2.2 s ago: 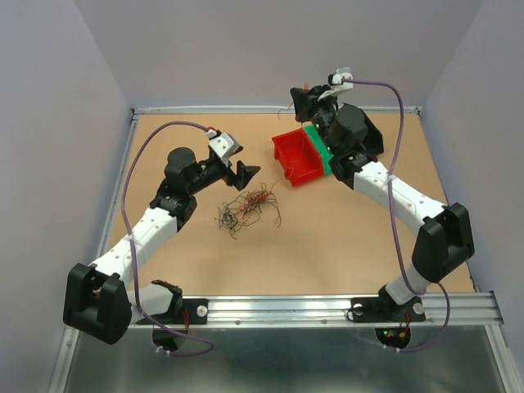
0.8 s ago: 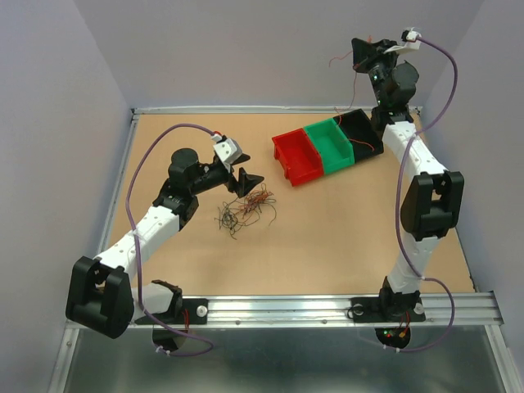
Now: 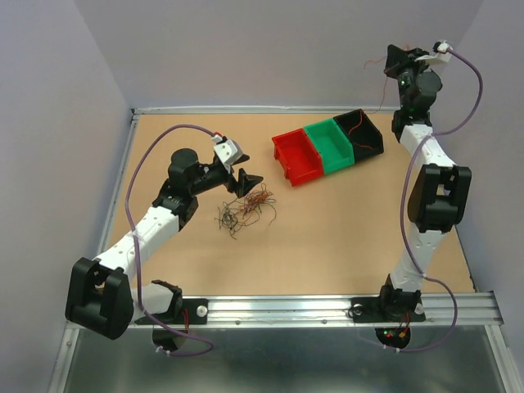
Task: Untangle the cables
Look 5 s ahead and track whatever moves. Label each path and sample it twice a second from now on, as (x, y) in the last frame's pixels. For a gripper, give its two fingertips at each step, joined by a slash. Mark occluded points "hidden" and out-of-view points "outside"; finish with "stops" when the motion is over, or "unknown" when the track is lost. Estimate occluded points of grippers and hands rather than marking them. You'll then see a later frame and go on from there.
red bin: (298, 157) (298, 157) (298, 157) (298, 157) (296, 157) (291, 156) (271, 157) stops
green bin: (329, 146) (329, 146) (329, 146) (329, 146) (327, 147) (323, 148) (306, 155) stops
black bin: (359, 135) (359, 135) (359, 135) (359, 135) (357, 136) (355, 139) (341, 153) stops
orange cable: (376, 98) (367, 102) (363, 121) (361, 131) (360, 133) (356, 138) (339, 151) stops
robot's left gripper: (250, 157)/(263, 177) (249, 158)/(263, 178) (252, 160)/(264, 180) (253, 164)/(265, 183) (255, 166)/(267, 184) (254, 165)/(267, 182) (252, 162)/(265, 180) (249, 162)/(261, 181) (247, 161)/(260, 180) (255, 177)/(265, 193) (259, 187)/(266, 198)
robot's right gripper: (389, 45)/(389, 45) (380, 55)/(380, 55) (363, 102)/(363, 102) (352, 126)/(352, 126) (349, 135)/(349, 135) (346, 140)/(346, 140) (339, 158)/(343, 159) (334, 146)/(347, 148) (318, 158)/(335, 158) (309, 207)/(321, 205) (314, 213)/(324, 211)

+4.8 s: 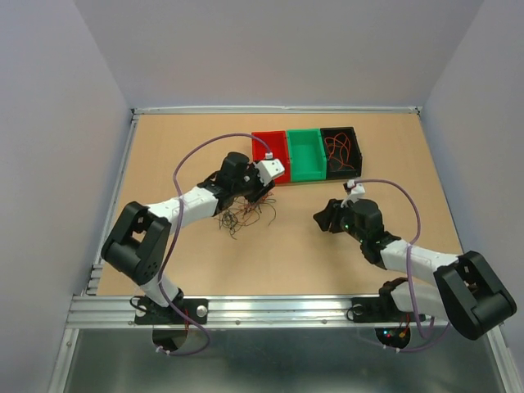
tangled cable bundle: (246, 210) (246, 210) (249, 209) (257, 212) (260, 216) (258, 218) (250, 206) (243, 197) (242, 203) (244, 214) (232, 219)
orange cable: (256, 201) (256, 201) (258, 201) (262, 209) (264, 216) (263, 219) (249, 196) (216, 174) (195, 172) (188, 176) (196, 170)
dark grey cable: (244, 212) (244, 212) (247, 210) (256, 214) (260, 218) (258, 220) (250, 207) (244, 198) (243, 204) (244, 214) (232, 219)
robot's left gripper: (261, 181)/(267, 192) (262, 189)/(265, 193) (267, 189)/(267, 189) (271, 189)/(271, 189) (275, 205)/(275, 205) (276, 212)/(276, 212) (264, 192)/(264, 192) (169, 144)/(169, 144) (138, 147)/(138, 147) (142, 138)/(142, 138) (170, 107)/(170, 107)
robot's right gripper: (313, 215)/(322, 214) (314, 212)/(324, 210) (311, 214)/(320, 212) (293, 223)/(303, 217) (282, 227)/(291, 216) (275, 233)/(283, 224) (278, 222)/(278, 222) (315, 210)/(315, 210) (346, 208)/(346, 208) (325, 221)/(337, 217) (252, 207)/(264, 188)

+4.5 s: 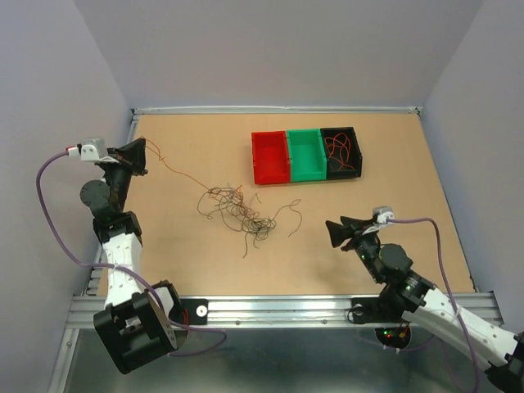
tangled cable bundle: (244, 214) (232, 219) (219, 225) (214, 228) (213, 231) (215, 235) (221, 235) (227, 236) (235, 235) (243, 233) (253, 235)
orange cable: (188, 176) (196, 170) (203, 164) (200, 162) (190, 150) (182, 133) (185, 139) (188, 145) (193, 128) (198, 106) (222, 169)
dark grey cable: (244, 214) (232, 219) (221, 223) (216, 225) (216, 226) (220, 228) (227, 230) (234, 232) (243, 229) (253, 224) (264, 224)
robot's left gripper: (142, 138)/(142, 138) (170, 107)/(170, 107) (187, 116)/(187, 116) (189, 125)/(189, 125) (167, 75)/(167, 75) (154, 47)/(154, 47) (170, 78)/(170, 78) (170, 88)/(170, 88) (156, 61)/(156, 61) (159, 58)/(159, 58) (215, 130)/(215, 130)
robot's right gripper: (325, 221)/(337, 217) (251, 207)/(264, 188) (213, 206)/(218, 177) (183, 180)/(185, 172) (192, 205)/(194, 200) (238, 240)/(238, 240) (233, 237)/(245, 213) (195, 194)/(208, 171) (208, 210)/(208, 210) (238, 250)/(249, 231) (249, 230)/(264, 205)

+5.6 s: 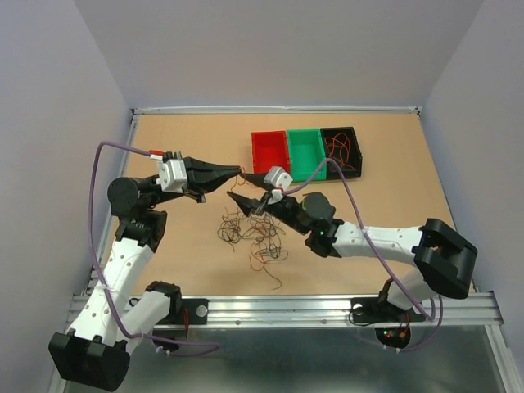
red bin: (271, 157) (271, 157) (271, 157) (271, 157) (271, 157) (271, 157) (269, 147) stops
orange cable: (237, 188) (251, 176) (300, 175) (335, 156) (357, 137) (348, 144) (340, 146) stops
robot's left gripper: (241, 168)/(241, 168) (239, 151)/(241, 154) (240, 156)/(252, 174) (238, 156)/(250, 174) (238, 157)/(250, 175) (238, 157)/(250, 175) (238, 156)/(250, 175) (238, 157)/(250, 175) (236, 155)/(250, 176) (254, 175)/(263, 197) (247, 170)/(259, 189)
robot's right gripper: (228, 188)/(239, 173) (244, 190)/(244, 190) (302, 159)/(302, 159) (333, 126)/(333, 126) (350, 131)/(350, 131) (338, 148)/(338, 148) (330, 153)/(332, 153) (330, 136)/(339, 138) (306, 159)/(321, 159) (275, 223)/(286, 217) (268, 225)/(272, 223)

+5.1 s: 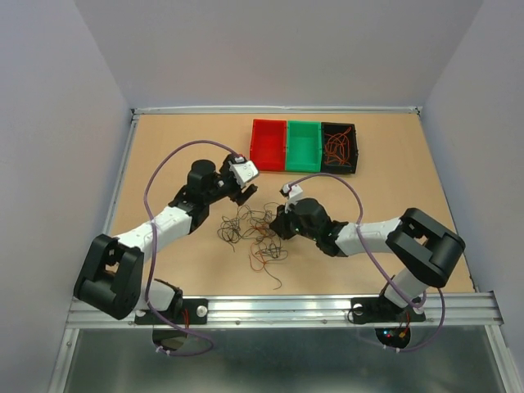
tangled cable bundle: (255, 236) (259, 237) (268, 242) (271, 237) (262, 222) (259, 209) (268, 192) (287, 168) (307, 181) (297, 195) (296, 199)
dark grey cable: (265, 224) (270, 227) (280, 231) (280, 220) (268, 198) (259, 164) (262, 141) (290, 123) (299, 124) (292, 124) (300, 121)
robot's left gripper: (245, 168)/(257, 187) (248, 165)/(259, 186) (249, 169)/(259, 192) (256, 180)/(263, 207) (262, 187)/(266, 215) (264, 190)/(266, 217) (263, 190)/(266, 214) (255, 176)/(264, 200) (273, 143)/(284, 170) (289, 158)/(297, 181) (285, 168)/(291, 181)
robot's right gripper: (269, 224)/(270, 223) (273, 219)/(273, 219) (298, 223)/(298, 223) (285, 204)/(285, 204) (266, 173)/(266, 173) (250, 120)/(250, 120) (264, 91)/(264, 91) (304, 72)/(304, 72) (294, 76)/(294, 76) (287, 77)/(287, 77) (298, 75)/(298, 75)

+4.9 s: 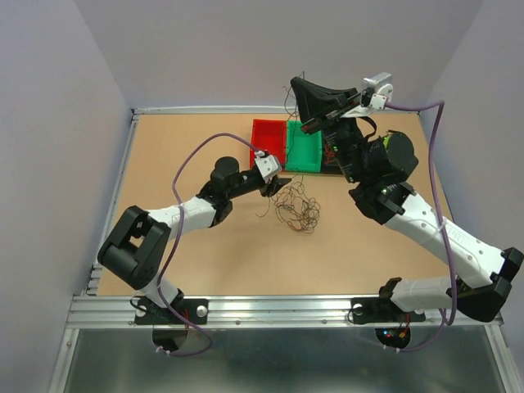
dark grey cable: (293, 124) (340, 104) (355, 102) (304, 110) (318, 115) (304, 134) (305, 137) (309, 129) (310, 123) (303, 144) (303, 147)
robot's left gripper: (286, 166)/(292, 179) (272, 166)/(275, 169) (266, 162)/(266, 162) (249, 145)/(252, 146) (246, 143)/(253, 147) (247, 142)/(255, 148) (247, 143)/(256, 148) (249, 147)/(257, 153) (250, 149)/(258, 155) stops
robot's right gripper: (293, 76)/(293, 76) (383, 61)/(383, 61) (379, 57)/(379, 57) (302, 71)/(302, 71) (319, 81)/(319, 81) (305, 108)/(305, 108) (313, 114)/(313, 114) (317, 91)/(317, 91) (320, 79)/(320, 79) (307, 125)/(307, 125) (298, 141)/(298, 141)

